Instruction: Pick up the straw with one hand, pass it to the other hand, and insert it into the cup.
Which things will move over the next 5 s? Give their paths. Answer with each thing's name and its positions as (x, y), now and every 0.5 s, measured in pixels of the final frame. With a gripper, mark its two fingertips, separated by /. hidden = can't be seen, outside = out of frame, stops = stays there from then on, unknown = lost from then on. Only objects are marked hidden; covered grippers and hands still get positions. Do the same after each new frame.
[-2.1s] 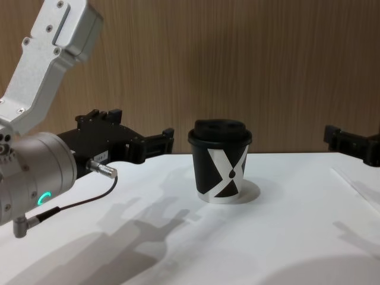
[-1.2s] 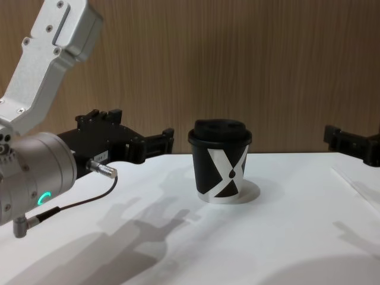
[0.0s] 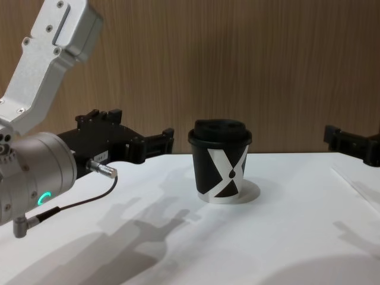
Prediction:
right gripper: (327, 134)/(379, 129) (329, 142)/(379, 137) (333, 151)/(379, 146) (341, 166)/(379, 160) (344, 180)/(379, 175) (349, 190)/(379, 185) (353, 201)/(379, 195) (358, 210)/(379, 204) (364, 211)/(379, 206) (369, 212)/(379, 208) outside

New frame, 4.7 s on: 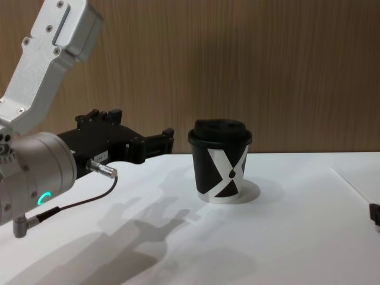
white straw: (363, 195) (360, 194) (359, 180) (360, 142) (352, 90) (338, 48) (332, 21) (337, 14) (339, 8) stops
left gripper: (171, 137)/(119, 115) (171, 137)/(119, 115) (171, 137)/(119, 115) (171, 137)/(119, 115) (171, 137)/(119, 115) (171, 137)/(119, 115) (171, 137)/(119, 115) (174, 112)/(122, 97) (174, 70)/(123, 63) outside outside
right gripper: (372, 212)/(379, 208) outside outside outside outside (377, 82)/(378, 80) (363, 42)/(370, 44) (357, 24)/(364, 27) (353, 12)/(359, 16) stops

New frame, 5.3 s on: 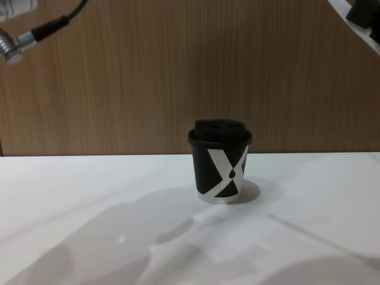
white straw: (339, 7) (339, 7) (339, 7) (339, 7) (339, 7) (340, 7) (341, 7) (336, 7) (327, 7) (299, 9) (251, 13)
right gripper: (352, 11)/(359, 15) (352, 11)/(359, 15) (352, 11)/(359, 15) (352, 11)/(359, 15) (352, 11)/(359, 15) (352, 11)/(359, 15) (352, 11)/(359, 15) (356, 9)/(350, 14) (361, 6)/(337, 12) (367, 5)/(329, 11) (370, 5)/(329, 11)

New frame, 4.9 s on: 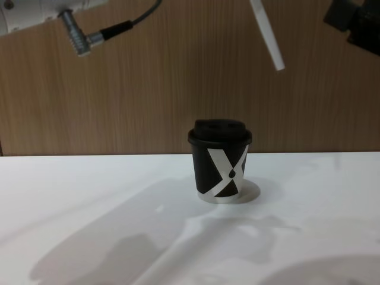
white straw: (259, 12) (218, 14) (216, 19) (219, 31) (221, 42) (224, 52) (226, 61) (229, 67) (231, 69) (239, 107) (241, 117)
left gripper: outside outside outside outside (230, 1)/(223, 2) (232, 6)/(225, 7) (235, 17)/(228, 17) (238, 25)/(231, 25) (241, 27)/(232, 27) (252, 27)/(231, 27) (263, 26)/(223, 27)

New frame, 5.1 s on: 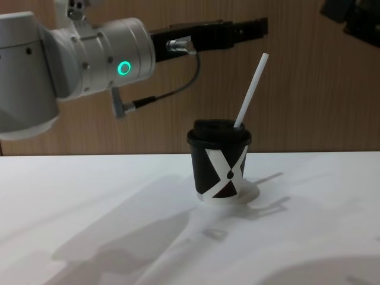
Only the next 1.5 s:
left gripper: (265, 26)/(221, 27) (253, 31)/(204, 32) (241, 38)/(194, 38) (236, 42)/(189, 42)
right gripper: (365, 0)/(325, 4) (343, 0)/(309, 1) (324, 0)/(295, 4) (315, 0)/(288, 4)

